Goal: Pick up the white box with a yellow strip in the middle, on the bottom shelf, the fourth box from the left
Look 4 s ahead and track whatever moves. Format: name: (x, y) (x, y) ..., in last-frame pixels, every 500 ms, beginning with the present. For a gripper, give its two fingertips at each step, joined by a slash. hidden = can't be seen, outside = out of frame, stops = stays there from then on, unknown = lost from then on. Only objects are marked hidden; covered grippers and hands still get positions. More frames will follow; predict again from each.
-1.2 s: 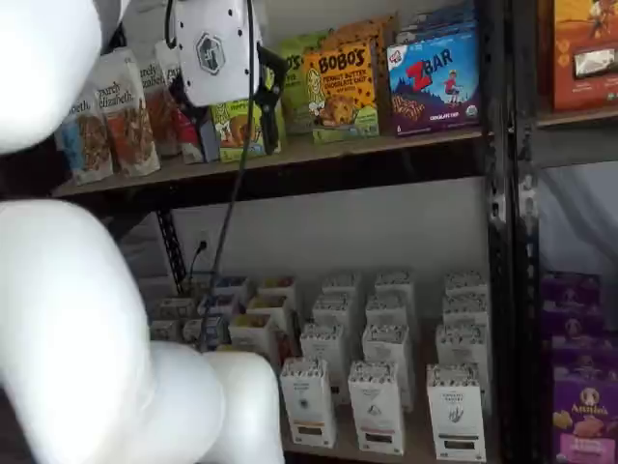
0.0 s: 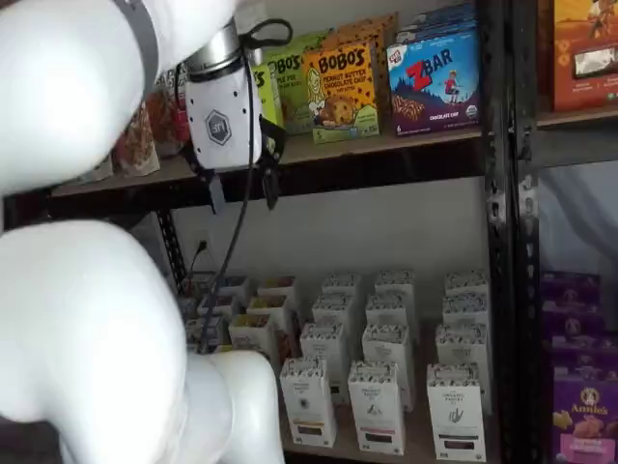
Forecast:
gripper: (220, 201)/(271, 197) (228, 240)/(274, 237) (238, 278)/(280, 271) (228, 308)/(268, 306) (222, 330)/(260, 330) (232, 354)/(267, 355) (245, 367)/(279, 368) (258, 367)/(291, 368) (271, 360)/(303, 360)

